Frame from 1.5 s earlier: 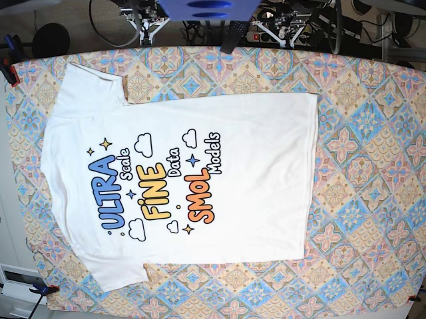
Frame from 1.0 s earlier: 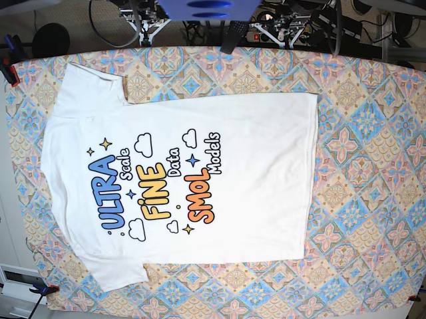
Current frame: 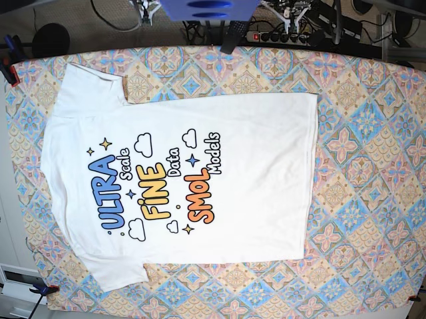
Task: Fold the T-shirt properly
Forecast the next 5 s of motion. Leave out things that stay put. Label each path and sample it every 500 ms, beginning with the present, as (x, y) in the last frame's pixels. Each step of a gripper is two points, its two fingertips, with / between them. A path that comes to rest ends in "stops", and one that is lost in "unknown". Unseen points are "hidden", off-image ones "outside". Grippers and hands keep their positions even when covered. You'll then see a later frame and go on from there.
robot's left gripper: (283, 3)/(282, 3) outside (320, 16)/(319, 16) (315, 69)/(312, 69) (307, 84)/(295, 87) (305, 104)/(295, 109) (298, 104)/(298, 104) (299, 102)/(298, 102) stops
robot's right gripper: outside outside outside (65, 27)/(64, 27) (70, 52)/(70, 52) (71, 54)/(70, 53) (83, 52)/(82, 52) (94, 59)/(79, 52) (89, 68)/(78, 58) (83, 76)/(73, 66) (80, 70)/(79, 69)

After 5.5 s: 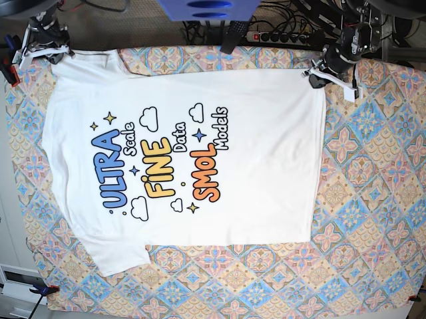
white printed T-shirt: (179, 159) (186, 130) (189, 136) (192, 151) stops
robot's left gripper: (313, 80)/(312, 80) (315, 46)/(314, 46) (335, 73)/(334, 73) (333, 111)/(333, 112) (334, 121)/(325, 126) (344, 95)/(335, 104) (346, 105)/(337, 115) (344, 129)/(336, 138) (347, 104)/(338, 113) (336, 106)/(329, 116) (334, 141)/(333, 142)
robot's right gripper: (64, 56)/(64, 56) (63, 31)/(62, 30) (61, 46)/(61, 45) (69, 111)/(68, 110) (99, 134)/(93, 130) (99, 100)/(86, 95) (101, 98)/(89, 93) stops

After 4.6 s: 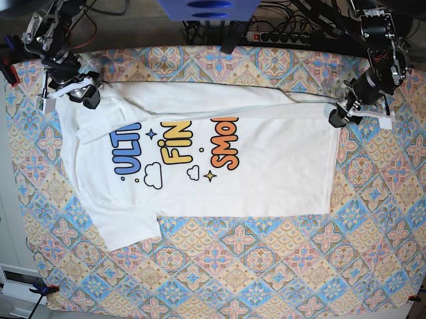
white printed T-shirt: (192, 154) (193, 154) (193, 154) (193, 154) (193, 154) (193, 154) (193, 154) (193, 151) (194, 140) (194, 125) (194, 124)
robot's left gripper: (336, 114)/(329, 123) (336, 146)/(336, 147) (364, 127)/(357, 139) (349, 97)/(341, 107) (334, 93)/(327, 104) (322, 105)/(321, 106) (325, 102)/(324, 103) (325, 101)/(324, 102) (334, 88)/(333, 88) (333, 75)/(332, 76) (361, 79)/(352, 87)
robot's right gripper: (101, 98)/(89, 93) (102, 98)/(89, 93) (102, 97)/(90, 92) (103, 98)/(91, 93) (103, 97)/(91, 92) (109, 81)/(97, 75) (112, 81)/(95, 67) (103, 98)/(91, 84) (86, 70)/(84, 67) (80, 57)/(74, 51) (69, 57)/(59, 49)

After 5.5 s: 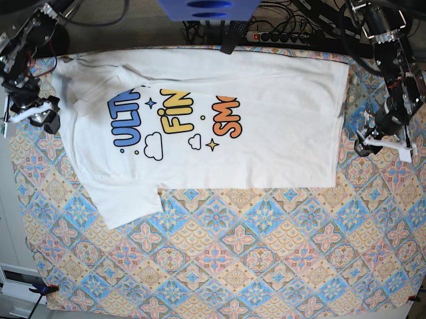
white printed T-shirt: (194, 124) (194, 124) (194, 124) (194, 124) (195, 123) (197, 123) (197, 125) (197, 129) (198, 117) (197, 101) (197, 101)
robot's left gripper: (366, 140)/(355, 149) (347, 166)/(335, 174) (326, 173)/(314, 179) (309, 170)/(306, 171) (324, 160)/(323, 161) (327, 158)/(325, 159) (331, 159)/(329, 160) (331, 174)/(330, 174) (330, 155)/(329, 155) (335, 115)/(334, 115) (354, 120)/(338, 127)
robot's right gripper: (62, 120)/(50, 114) (78, 139)/(63, 135) (80, 137)/(65, 133) (82, 137)/(67, 134) (92, 158)/(77, 157) (99, 179)/(85, 180) (103, 173)/(89, 175) (84, 182)/(83, 182) (65, 150)/(64, 150) (69, 121)/(68, 122) (63, 127)/(49, 131)

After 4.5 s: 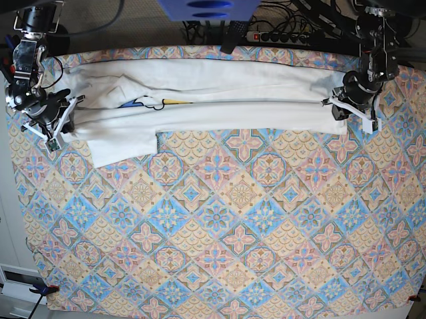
robot's left gripper: (335, 115)/(334, 115) (354, 120)/(338, 127) (364, 122)/(349, 132) (359, 121)/(344, 130) (360, 121)/(345, 130) (355, 121)/(340, 130) (355, 121)/(340, 130) (355, 121)/(340, 130) (358, 122)/(343, 130) (360, 114)/(344, 121) (352, 103)/(335, 108)
robot's right gripper: (69, 121)/(68, 122) (63, 127)/(49, 131) (59, 130)/(45, 134) (90, 154)/(77, 159) (100, 143)/(88, 146) (100, 146)/(88, 148) (97, 145)/(95, 146) (91, 120)/(90, 121) (96, 85)/(90, 89) (89, 72)/(79, 76) (93, 78)/(84, 83)

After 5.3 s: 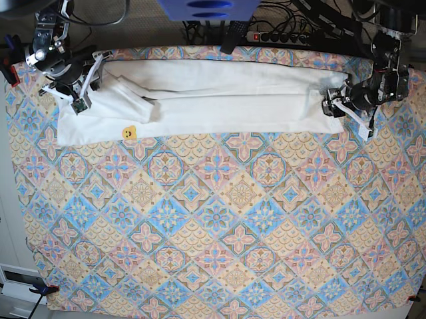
white printed T-shirt: (198, 99) (198, 99) (223, 102) (237, 104) (225, 103) (215, 102) stops
robot's left gripper: (340, 105)/(322, 107) (326, 107)/(317, 107) (352, 113)/(350, 113) (376, 132)/(374, 132) (307, 123)/(305, 123) (277, 121)/(276, 121) (274, 124)/(264, 124) (331, 136)/(304, 138) (333, 122)/(309, 128) (326, 119)/(317, 121) (325, 119)/(317, 121)
robot's right gripper: (94, 80)/(85, 84) (94, 84)/(85, 89) (93, 86)/(84, 90) (93, 85)/(84, 90) (93, 86)/(84, 90) (92, 86)/(83, 90) (92, 86)/(83, 90) (92, 86)/(83, 90) (95, 108)/(77, 115) (105, 112)/(87, 115) (111, 101)/(88, 103)

